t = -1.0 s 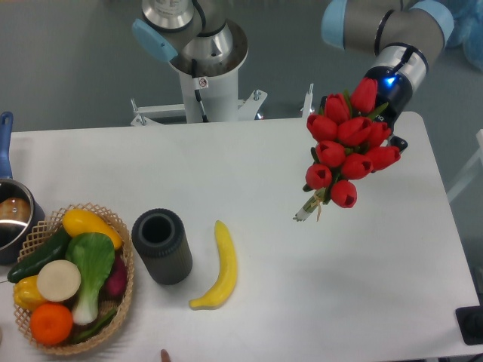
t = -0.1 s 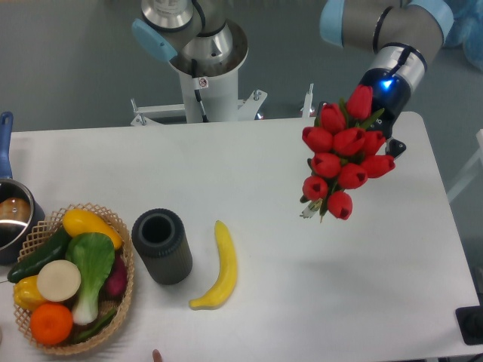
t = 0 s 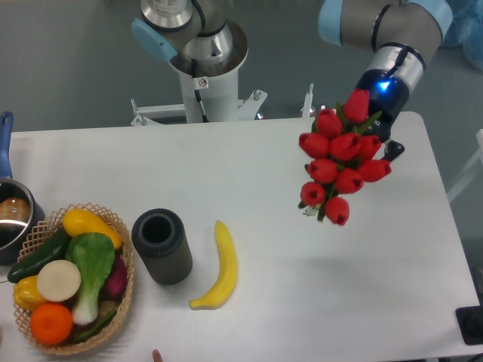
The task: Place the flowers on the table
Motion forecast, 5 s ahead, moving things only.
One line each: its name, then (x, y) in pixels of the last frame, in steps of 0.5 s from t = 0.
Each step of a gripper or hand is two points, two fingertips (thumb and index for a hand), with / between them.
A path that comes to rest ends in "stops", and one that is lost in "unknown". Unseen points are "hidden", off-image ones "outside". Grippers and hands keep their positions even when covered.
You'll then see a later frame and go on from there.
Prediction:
red tulip bouquet: (340, 159) (321, 192) (331, 206) (316, 226) (305, 239) (296, 249) (292, 254) (288, 260) stops
human hand: (137, 360)/(155, 351) (139, 360)/(157, 349) (146, 360)/(166, 345) (151, 360)/(171, 347) stops
gripper: (342, 190)/(315, 175) (328, 211)/(301, 199) (356, 210)/(329, 201) (339, 225)/(316, 215) (321, 243)/(300, 231) (311, 252)/(292, 239) (302, 257)/(284, 244) (301, 257)/(282, 243) (308, 261)/(282, 243) (336, 248)/(300, 224) (367, 227)/(325, 206)

